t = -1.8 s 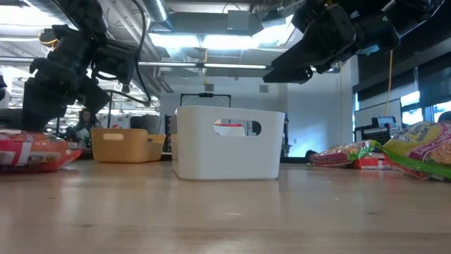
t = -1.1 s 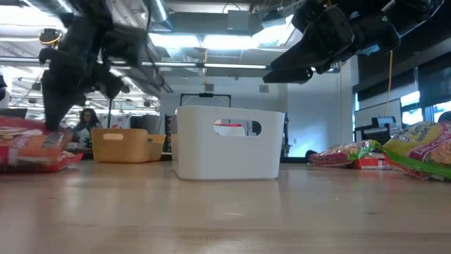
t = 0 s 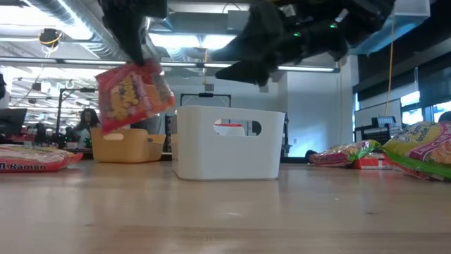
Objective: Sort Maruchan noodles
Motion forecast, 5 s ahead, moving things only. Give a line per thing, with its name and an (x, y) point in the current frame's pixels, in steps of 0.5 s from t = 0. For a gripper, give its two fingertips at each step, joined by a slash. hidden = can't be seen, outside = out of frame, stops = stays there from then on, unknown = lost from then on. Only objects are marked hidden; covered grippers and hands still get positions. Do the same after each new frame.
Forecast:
red-orange Saucy Noods packet: (134, 95) (145, 90) (160, 83) (175, 75) (190, 68) (243, 32) (252, 15) (245, 7) (237, 5) (234, 10) (216, 32)
robot's left gripper: (142, 65)/(142, 65) (150, 63)/(150, 63) (157, 60)/(157, 60) (170, 53)/(170, 52) (170, 42)/(170, 35) (172, 35)/(174, 28) (213, 17)/(216, 6) (228, 21)/(230, 9) (234, 20)/(236, 12) (230, 17)/(231, 12) (202, 42)/(203, 40)
robot's right gripper: (211, 59)/(216, 76) (172, 62)/(184, 81) (161, 75)/(174, 92) (166, 82)/(171, 88) (189, 63)/(193, 68) (244, 31)/(245, 37) (255, 11)/(254, 16) (245, 4)/(244, 11) (241, 2)/(240, 8) (243, 0)/(241, 14) (260, 12)/(256, 27)

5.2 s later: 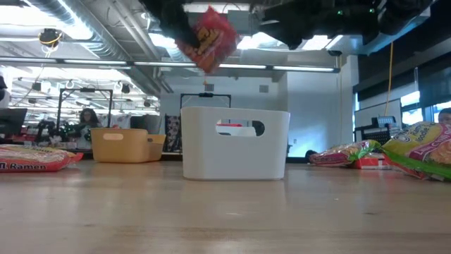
red-orange Saucy Noods packet: (209, 40) (205, 93) (214, 135) stops
robot's left gripper: (197, 50)/(198, 49) (192, 97)/(192, 96) (195, 127)/(195, 127) (200, 138)/(199, 139) (199, 128)/(198, 130) (194, 75)/(194, 74) (168, 49)/(165, 41) (180, 67)/(174, 62) (182, 49)/(174, 39) (165, 58)/(149, 43) (157, 81)/(138, 66)
robot's right gripper: (264, 14)/(259, 28) (263, 23)/(261, 35) (263, 23)/(261, 35) (263, 24)/(261, 36) (263, 24)/(261, 36) (263, 25)/(261, 37) (265, 23)/(261, 36) (270, 5)/(266, 29) (379, 8)/(368, 50) outside outside

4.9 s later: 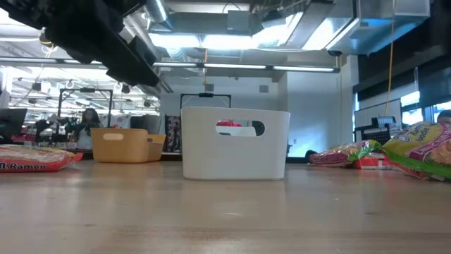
red-orange Saucy Noods packet: hidden (381, 175) (366, 173) (366, 173) (359, 179) (354, 179) (349, 178) (340, 174) (331, 165) (338, 157) (318, 88)
robot's left gripper: (155, 81)/(136, 66) (167, 74)/(151, 59) (176, 61)/(160, 43) (197, 70)/(178, 50) (198, 64)/(177, 41) (239, 102)/(226, 87) (277, 134)/(263, 136) (286, 151)/(278, 157) (285, 150)/(277, 158) (284, 147)/(277, 155) (189, 73)/(162, 66)
robot's right gripper: outside (331, 119)/(336, 154) (320, 86)/(324, 110) (322, 140)/(325, 155) (384, 128)/(375, 164) (375, 142)/(374, 173) (364, 157)/(366, 189) (342, 149)/(344, 187) (311, 124)/(314, 164) (302, 130)/(305, 145) (308, 56)/(303, 76)

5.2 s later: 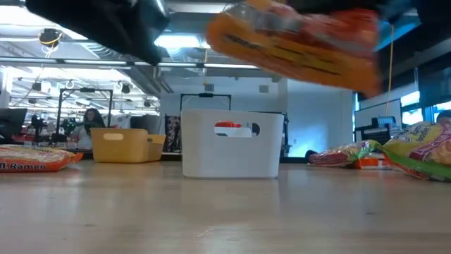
red-orange Saucy Noods packet: (300, 44) (264, 58) (229, 73) (216, 100) (217, 126) (217, 135) stops
robot's left gripper: (154, 61)/(126, 50) (150, 48)/(135, 40) (169, 65)/(159, 60) (175, 77)/(168, 72) (176, 76)/(168, 71) (176, 75)/(169, 70) (177, 74)/(170, 69) (181, 68)/(174, 63) (181, 71)/(174, 65) (185, 81)/(180, 76) (186, 83)/(180, 78)
robot's right gripper: (284, 14)/(279, 34) (228, 18)/(229, 24) (217, 51)/(219, 53) (209, 100)/(210, 101) (212, 125)/(213, 125) (212, 124)/(214, 124) (259, 70)/(257, 78) (331, 86)/(331, 94) (381, 84)/(382, 94) (376, 104)/(371, 116) (409, 125)/(401, 137)

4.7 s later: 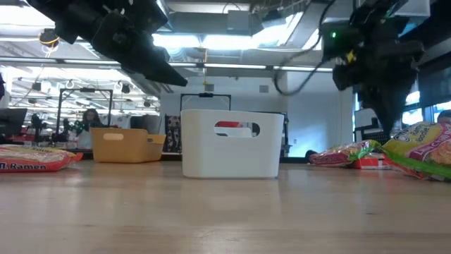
robot's right gripper: (397, 121)/(389, 131) (413, 129)/(405, 141) (417, 140)/(411, 146) (413, 142)/(413, 142) (354, 104)/(354, 104) (363, 109)/(362, 118) (322, 100)/(324, 118) (379, 112)/(369, 132) (413, 144)/(393, 157) (433, 152)/(421, 162) (421, 152)/(420, 153)

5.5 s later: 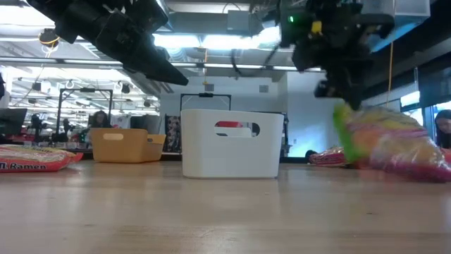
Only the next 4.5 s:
pink and green lime chili shrimp ramen packet: (392, 143) (376, 162) (376, 162) (378, 164) (380, 165) (365, 158) (314, 106) (253, 83) (232, 95) (236, 123)
robot's left gripper: (187, 82)/(182, 78) (187, 83)/(182, 78) (192, 79)/(188, 73) (200, 91)/(196, 86) (201, 89)/(197, 84) (201, 89)/(197, 85) (198, 86)/(194, 81) (175, 93)/(170, 88) (172, 119)/(167, 117) (173, 121)/(173, 119)
robot's right gripper: (356, 108)/(356, 108) (334, 111)/(334, 111) (352, 135)/(344, 147) (367, 152)/(361, 174) (361, 163)/(357, 178) (343, 156)/(342, 159) (313, 97)/(312, 99) (245, 61)/(245, 62) (230, 106)/(230, 105) (233, 120)/(233, 119)

